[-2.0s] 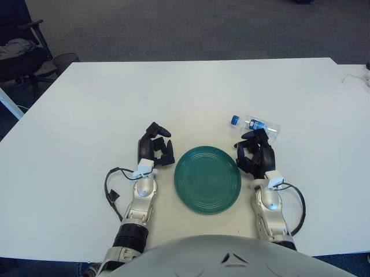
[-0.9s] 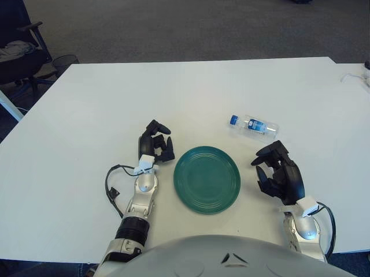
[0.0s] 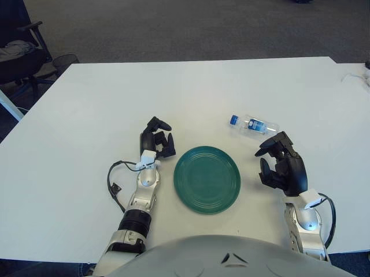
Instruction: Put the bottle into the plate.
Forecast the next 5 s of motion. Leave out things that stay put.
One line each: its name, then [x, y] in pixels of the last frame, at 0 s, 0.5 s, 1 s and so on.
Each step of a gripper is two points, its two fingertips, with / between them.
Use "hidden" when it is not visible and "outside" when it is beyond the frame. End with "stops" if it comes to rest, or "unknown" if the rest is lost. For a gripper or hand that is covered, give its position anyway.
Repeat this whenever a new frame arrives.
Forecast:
right gripper: [262, 158]/[260, 147] [277, 128]/[303, 92] [275, 118]/[320, 66] [278, 115]/[316, 59] [262, 125]/[276, 66] [254, 133]/[249, 74] [252, 131]/[247, 75] [253, 125]/[250, 73] [252, 123]/[253, 72] [252, 126]/[255, 87] [249, 130]/[251, 93]

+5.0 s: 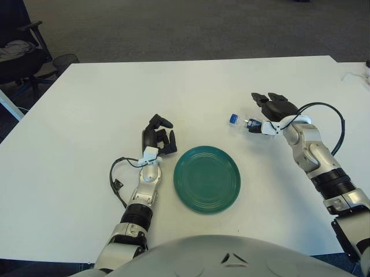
clear plastic bottle with blue cap: [254, 124] [254, 123] [256, 120] [255, 120] [254, 120] [254, 119] [254, 117] stops
right gripper: [249, 130]/[251, 93] [249, 132]/[251, 96] [247, 136]/[247, 101] [245, 139]/[243, 102] [244, 139]/[242, 102] [243, 138]/[243, 101] [244, 133]/[245, 97] [244, 130]/[246, 96] [244, 129]/[247, 95] [244, 128]/[247, 98] [244, 128]/[248, 103]

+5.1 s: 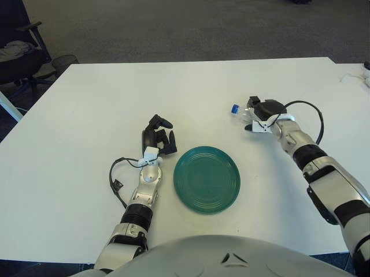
clear plastic bottle with blue cap: [254, 116] [254, 118] [254, 120] [253, 120] [250, 122] [240, 125] [226, 128] [219, 137] [214, 149] [208, 160] [202, 164]
right gripper: [245, 128]/[248, 104] [249, 130]/[249, 110] [252, 129]/[249, 114] [251, 130]/[248, 114] [247, 134]/[245, 114] [237, 139]/[234, 114] [224, 143]/[217, 114] [219, 152]/[209, 124] [217, 162]/[204, 136] [215, 172]/[198, 148] [211, 176]/[192, 148]

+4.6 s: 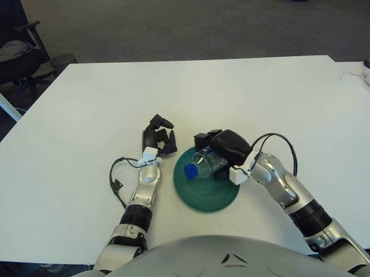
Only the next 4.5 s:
clear plastic bottle with blue cap: [207, 162] [200, 164] [194, 166] stops
right gripper: [214, 174]/[197, 150] [210, 177]/[191, 147] [206, 179]/[185, 144] [206, 173]/[186, 133] [207, 164]/[189, 120] [213, 146]/[202, 102] [228, 114]/[229, 77] [240, 99]/[246, 69] [245, 111]/[251, 87] [249, 120]/[254, 101]

